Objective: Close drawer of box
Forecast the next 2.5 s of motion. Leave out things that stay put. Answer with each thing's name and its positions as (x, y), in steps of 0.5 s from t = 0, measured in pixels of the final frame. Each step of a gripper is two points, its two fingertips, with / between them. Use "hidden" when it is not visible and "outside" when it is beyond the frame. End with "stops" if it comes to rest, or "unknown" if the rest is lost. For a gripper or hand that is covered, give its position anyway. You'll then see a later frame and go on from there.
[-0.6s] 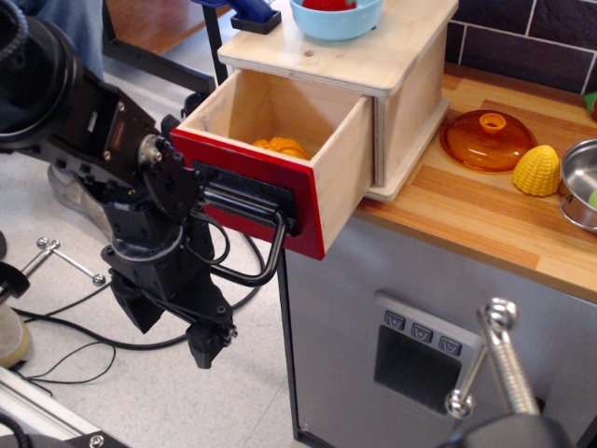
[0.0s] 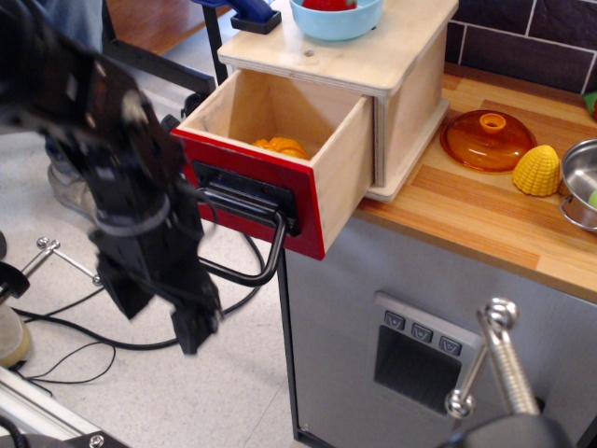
wooden drawer with red front and black handle: (272, 166) (272, 166) (277, 165) (286, 158) (307, 131) (309, 129)
black robot gripper: (131, 318)/(190, 353) (132, 235)/(196, 261) (169, 226)/(236, 250) (202, 206)/(267, 229) (202, 103)/(262, 120) (200, 113)/(257, 133)

